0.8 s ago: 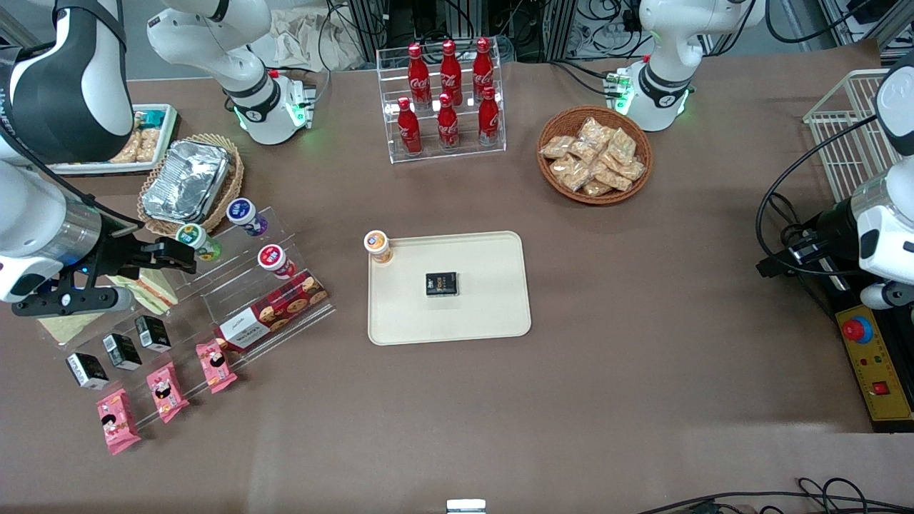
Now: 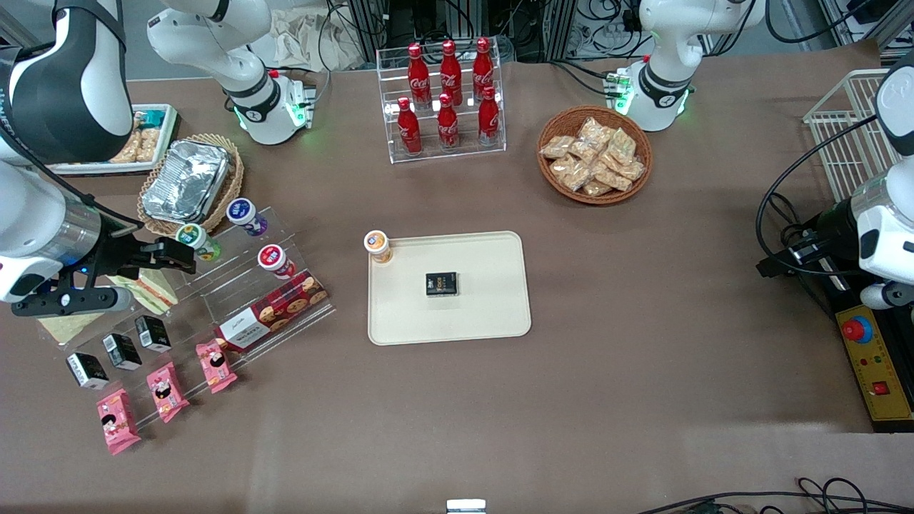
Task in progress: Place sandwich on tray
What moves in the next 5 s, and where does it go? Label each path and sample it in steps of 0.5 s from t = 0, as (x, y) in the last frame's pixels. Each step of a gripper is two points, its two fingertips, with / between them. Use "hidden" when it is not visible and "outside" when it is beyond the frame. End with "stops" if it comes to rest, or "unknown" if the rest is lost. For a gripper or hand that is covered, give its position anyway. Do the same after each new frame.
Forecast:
gripper: (140, 274)/(192, 268) (139, 274)/(191, 269) (139, 274)/(191, 269) (123, 274)/(175, 271) (48, 267)/(98, 274) (9, 261)/(47, 287) (18, 278)/(40, 312) (25, 277)/(42, 311) (37, 285)/(53, 318) (39, 289)/(55, 322) (49, 300)/(58, 318)

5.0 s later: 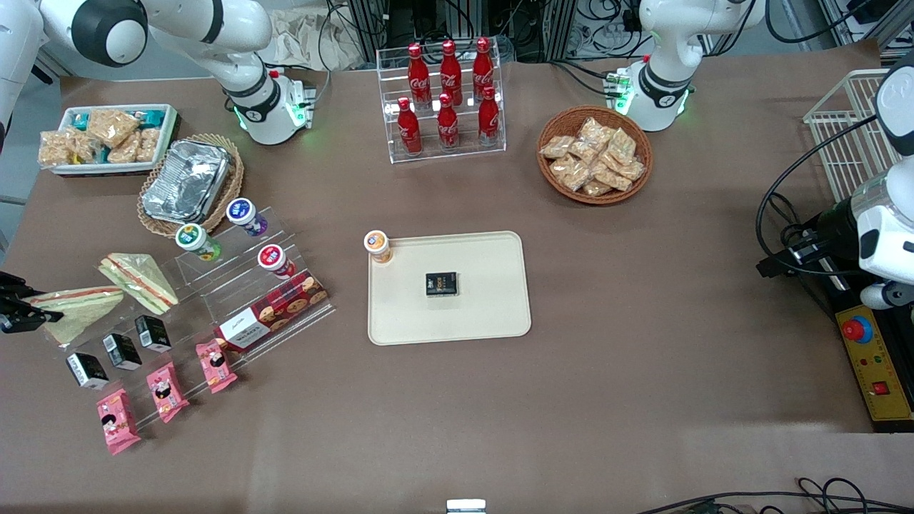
wrapped triangular sandwich: (74, 310) (67, 313) (59, 313) (147, 309) (239, 305) (343, 324) (419, 328) (440, 318) stops
gripper: (49, 299)/(58, 318) (41, 307)/(46, 316) (32, 310)/(37, 313) (67, 310)/(73, 311) (209, 302)/(217, 300) (322, 314)/(328, 309) (400, 319)/(404, 313) (448, 307)/(451, 302) (440, 315)/(444, 306) (407, 319)/(427, 287) (327, 307)/(366, 277)

